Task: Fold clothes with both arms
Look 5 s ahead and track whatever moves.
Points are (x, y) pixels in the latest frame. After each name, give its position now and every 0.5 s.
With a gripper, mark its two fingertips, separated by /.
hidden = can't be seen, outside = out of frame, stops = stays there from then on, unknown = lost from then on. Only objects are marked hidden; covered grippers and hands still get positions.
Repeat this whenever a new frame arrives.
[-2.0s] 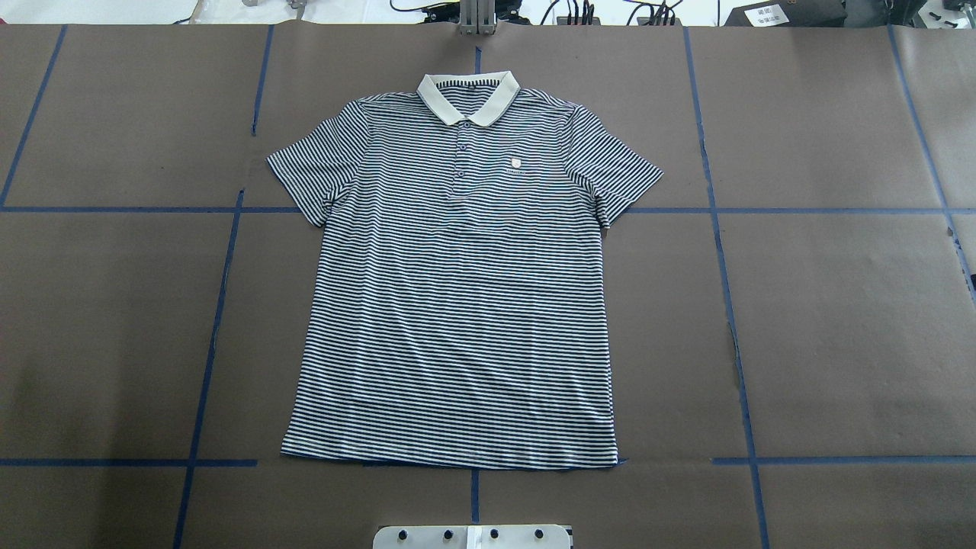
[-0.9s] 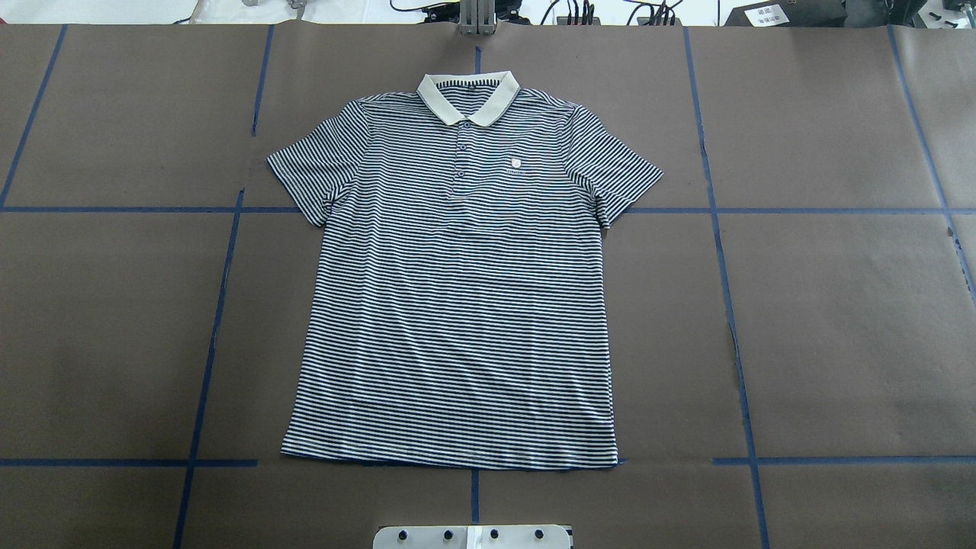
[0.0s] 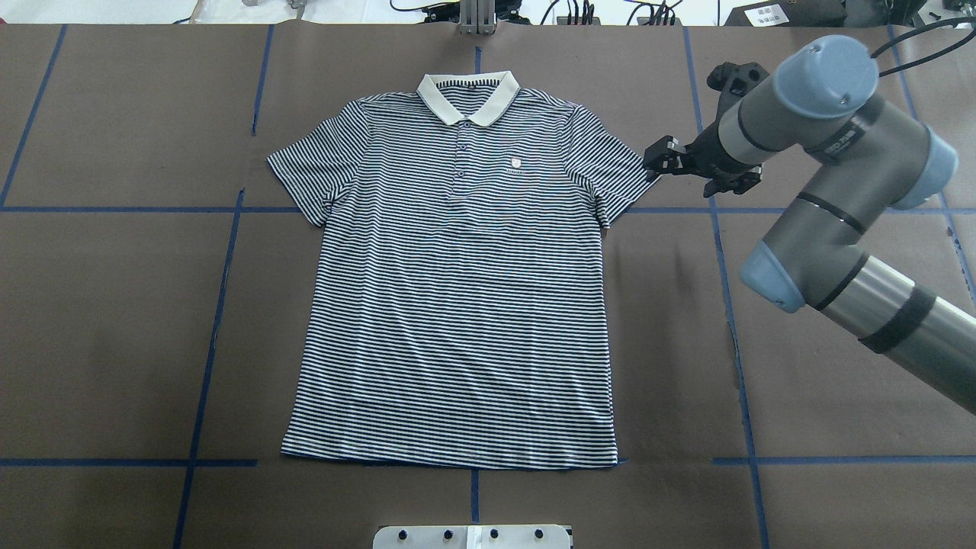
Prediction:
robot's left gripper: outside outside outside outside outside outside outside outside/(20, 204) (153, 161)/(209, 164) (227, 161)/(274, 160) (257, 168)/(295, 168)
robot's right gripper: (651, 176)/(703, 189) (629, 145)/(671, 164) (637, 154)/(674, 169) (645, 163)/(664, 170) (640, 167)/(649, 170) (610, 159)/(611, 159) (532, 139)/(533, 139) (505, 117)/(527, 132) (542, 156)/(594, 190) (588, 189)/(642, 223) (596, 197)/(650, 230)

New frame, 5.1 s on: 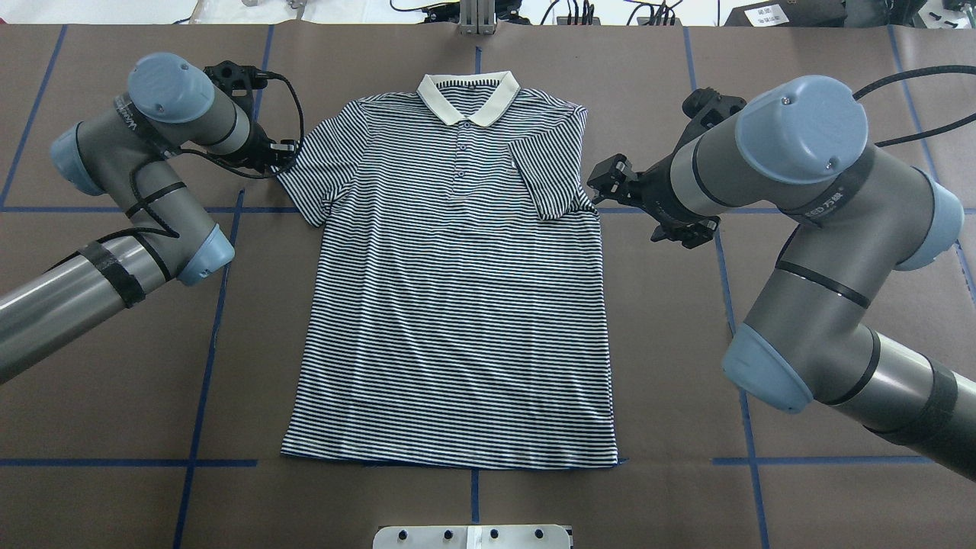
robot's left gripper: (261, 169)/(293, 169) (289, 164)/(291, 164) (362, 161)/(363, 161) (399, 176)/(406, 175) (383, 203)/(428, 190) (359, 262)/(407, 246) (352, 270)/(400, 254) (353, 273)/(402, 258) (355, 273)/(403, 257) (357, 273)/(405, 257) (352, 286)/(401, 267)
robot's right gripper: (596, 198)/(651, 231) (594, 204)/(648, 237) (593, 205)/(647, 237) (594, 210)/(648, 242) (550, 285)/(605, 314) (532, 439)/(588, 467) (559, 468)/(610, 497) (579, 446)/(624, 474) (587, 453)/(628, 479) (608, 467)/(614, 471) (612, 465)/(612, 465)

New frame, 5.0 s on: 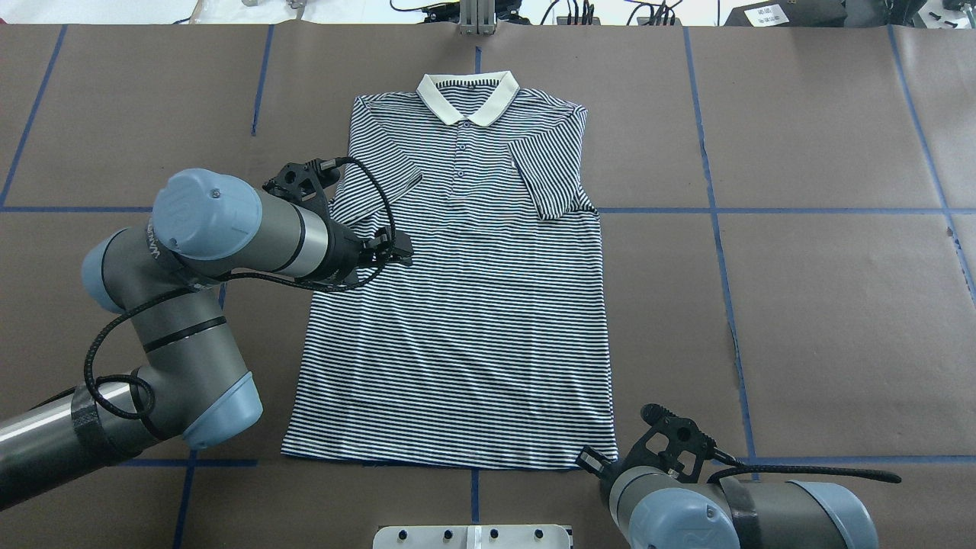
robot's left gripper: (355, 284)/(403, 265) (338, 299)/(388, 281) (340, 304)/(389, 286) (340, 304)/(389, 286) (341, 305)/(390, 286) (328, 327)/(380, 307) (291, 417)/(341, 396) (276, 446)/(323, 428) (284, 449)/(313, 438) (304, 445)/(306, 444) (314, 495)/(315, 494)
robot's right gripper: (612, 466)/(612, 466) (612, 451)/(622, 458) (601, 441)/(637, 466) (595, 447)/(627, 468) (615, 463)/(617, 464) (612, 460)/(613, 460) (609, 455)/(610, 456) (609, 455)/(609, 456) (609, 455)/(610, 456) (609, 456)/(610, 456) (612, 468)/(612, 469)

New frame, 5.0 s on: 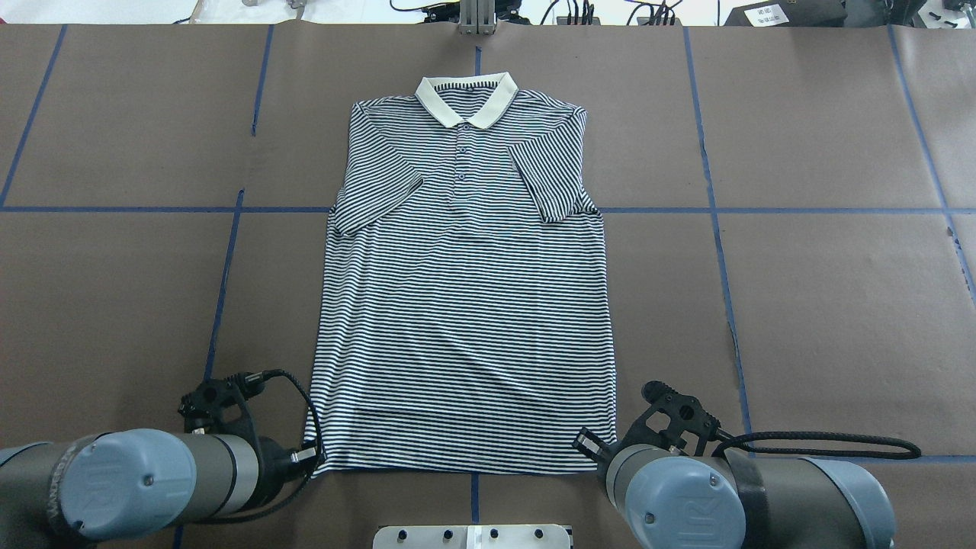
striped polo shirt: (465, 287) (465, 328) (461, 284) (462, 246) (456, 227) (457, 226) (458, 226) (459, 226) (459, 226) (459, 226) (472, 252)
robot's left gripper: (313, 486)/(314, 486) (318, 529)/(319, 528) (318, 382)/(319, 382) (333, 237)/(334, 236) (313, 177)/(314, 176) (318, 173)/(321, 171) stops
robot's right gripper: (611, 465)/(612, 465) (629, 467)/(630, 468) (605, 354)/(606, 355) (601, 233)/(602, 233) (589, 171)/(589, 171) (586, 161)/(587, 162) (569, 152)/(589, 165) (566, 188)/(598, 211) (569, 244)/(599, 270) (585, 278)/(614, 304) (600, 295)/(604, 298)

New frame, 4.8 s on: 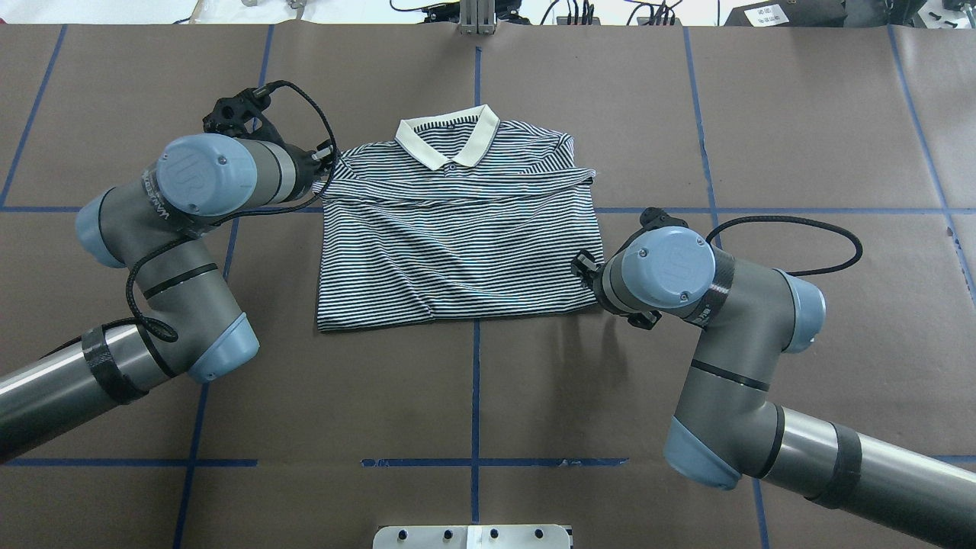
striped polo shirt: (459, 226) (493, 296) (528, 365) (552, 415) (552, 416) (552, 416) (552, 416) (552, 415) (541, 406) (494, 370) (460, 325)
robot's left gripper: (318, 175)/(327, 170) (319, 175)/(327, 170) (372, 171)/(382, 164) (377, 235)/(407, 213) (356, 353)/(398, 330) (355, 420)/(397, 399) (357, 430)/(397, 411) (373, 423)/(385, 417) (364, 386)/(365, 385) (337, 258)/(338, 258) (345, 133)/(346, 133)
robot's right gripper: (592, 288)/(612, 305) (609, 317)/(610, 318) (655, 513)/(657, 514) outside (625, 420)/(690, 465) (621, 366)/(684, 415) (621, 366)/(683, 414) (621, 366)/(682, 413) (620, 366)/(682, 413) (619, 366)/(680, 413) (591, 348)/(650, 396)

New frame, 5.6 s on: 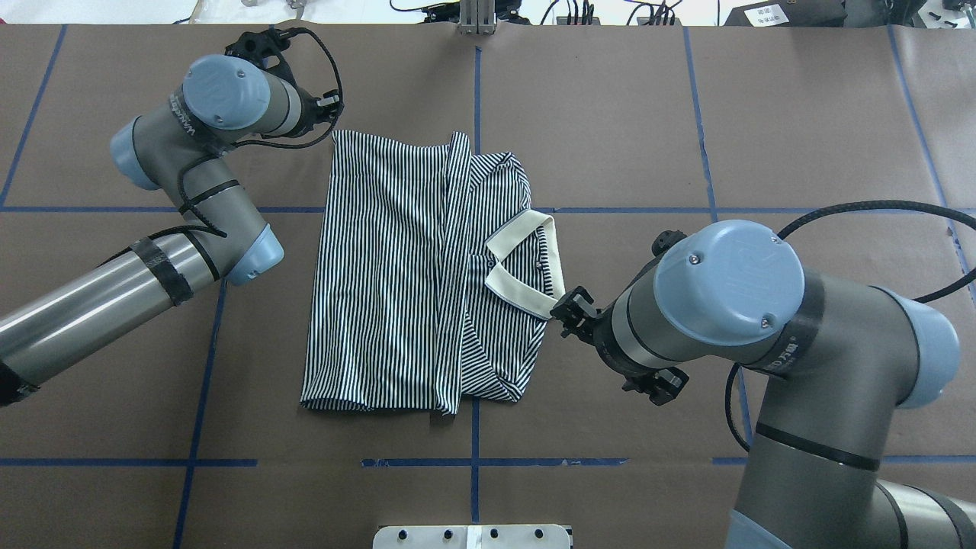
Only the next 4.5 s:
robot's left gripper: (305, 131)/(327, 123) (280, 156)/(305, 146) (279, 162)/(306, 151) (283, 168)/(309, 156) (285, 171)/(311, 159) (285, 172)/(313, 160) (289, 177)/(316, 165) (285, 182)/(313, 169) stops
robot's right gripper: (550, 326)/(605, 372) (493, 336)/(553, 365) (451, 358)/(511, 363) (427, 370)/(485, 368) (441, 379)/(497, 376) (537, 382)/(595, 372) (546, 372)/(606, 360) (464, 326)/(522, 319) (444, 307)/(499, 302) (480, 289)/(533, 283)

